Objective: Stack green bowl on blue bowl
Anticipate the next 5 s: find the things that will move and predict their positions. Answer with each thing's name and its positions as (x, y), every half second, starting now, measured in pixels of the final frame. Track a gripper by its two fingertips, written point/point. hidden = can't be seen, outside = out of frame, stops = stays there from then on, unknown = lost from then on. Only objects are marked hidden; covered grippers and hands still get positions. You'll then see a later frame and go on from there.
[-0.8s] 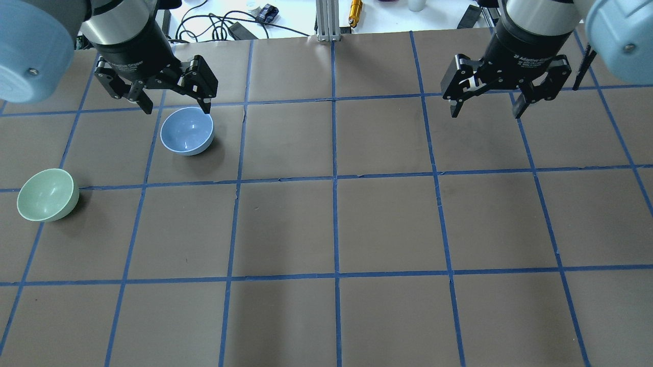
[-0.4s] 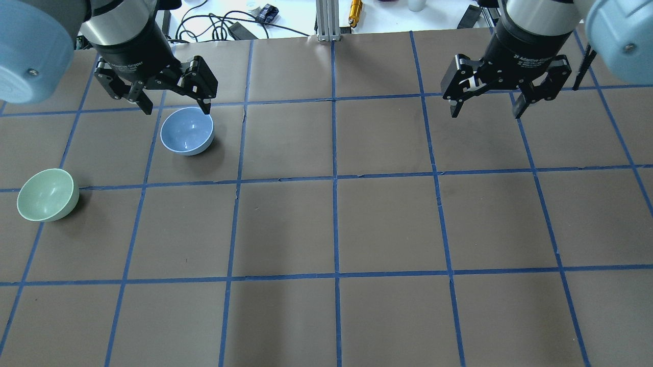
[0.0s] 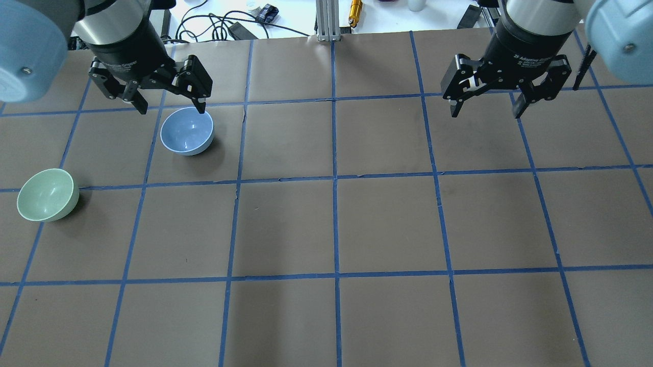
green bowl: (48, 195) (48, 195) (48, 195) (48, 195) (48, 195) (51, 195) (50, 189) (80, 151) (149, 120) (167, 116) (174, 118)
robot's left gripper: (129, 111)/(181, 110) (47, 136)/(94, 136) (3, 169)/(40, 170) outside/(23, 189) (2, 194)/(34, 196) (25, 199)/(37, 199) (26, 193)/(28, 193) (57, 149)/(58, 149) (127, 126)/(129, 126) (147, 121)/(148, 120) (152, 124)/(154, 123)

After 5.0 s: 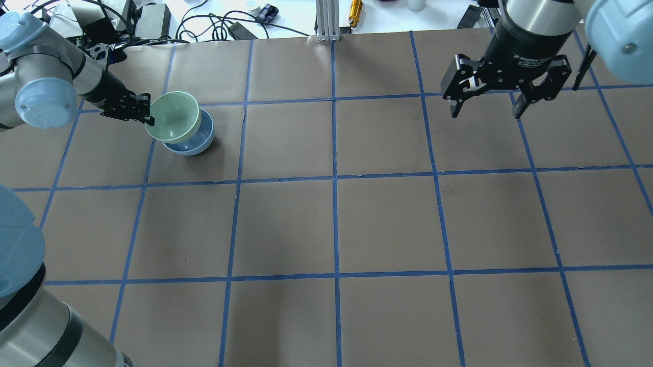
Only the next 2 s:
green bowl: (173, 117) (180, 123) (184, 126) stops
robot's left gripper: (152, 123)/(154, 123) (155, 127)/(156, 127) (145, 125)/(165, 121) (149, 112)/(176, 109) (128, 108)/(170, 105)

